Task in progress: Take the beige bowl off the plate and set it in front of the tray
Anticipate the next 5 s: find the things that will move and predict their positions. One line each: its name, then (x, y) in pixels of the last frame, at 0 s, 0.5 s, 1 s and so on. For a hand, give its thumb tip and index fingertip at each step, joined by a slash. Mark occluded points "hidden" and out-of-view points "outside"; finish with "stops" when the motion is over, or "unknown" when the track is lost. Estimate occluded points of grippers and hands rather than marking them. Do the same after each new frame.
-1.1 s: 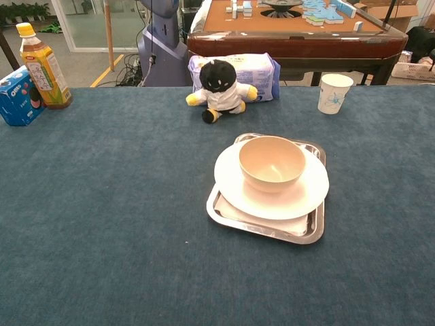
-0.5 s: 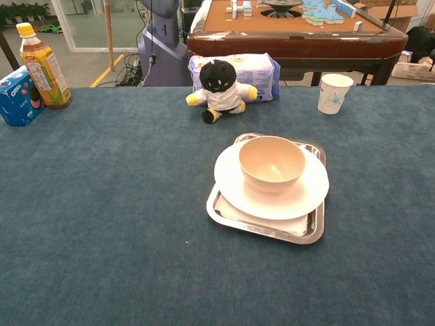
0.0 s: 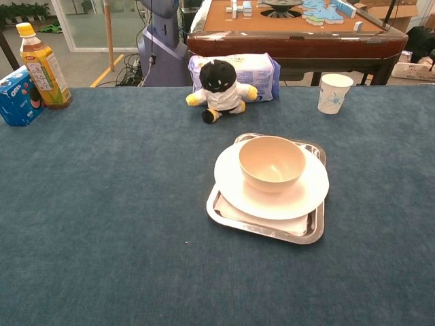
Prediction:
beige bowl: (273, 164) (273, 164) (273, 164) (273, 164) (273, 164) (273, 164) (273, 164) (273, 164) (293, 162) (304, 156) (302, 149)
five-fingered robot hand: outside (412, 158)/(407, 130) (359, 164)/(345, 142) (326, 172)/(310, 153) (313, 182)/(296, 162) (300, 190)/(285, 170) (296, 187)/(285, 174) (295, 190)/(292, 177) (295, 189)/(299, 178) (294, 184)/(303, 175) (291, 180)/(302, 169)

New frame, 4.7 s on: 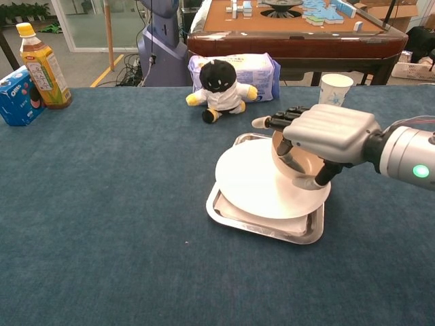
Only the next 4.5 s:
beige bowl: (305, 153) (300, 147) (290, 185) (291, 218) (292, 246) (291, 255) (290, 261) stops
five-fingered robot hand: (294, 181)/(304, 172) (289, 179)/(300, 168) (281, 225)/(295, 211) (286, 263)/(300, 247) (291, 295)/(305, 278) (295, 304)/(300, 284) (306, 307)/(288, 277) (326, 268)/(294, 231) (355, 197)/(332, 157) outside

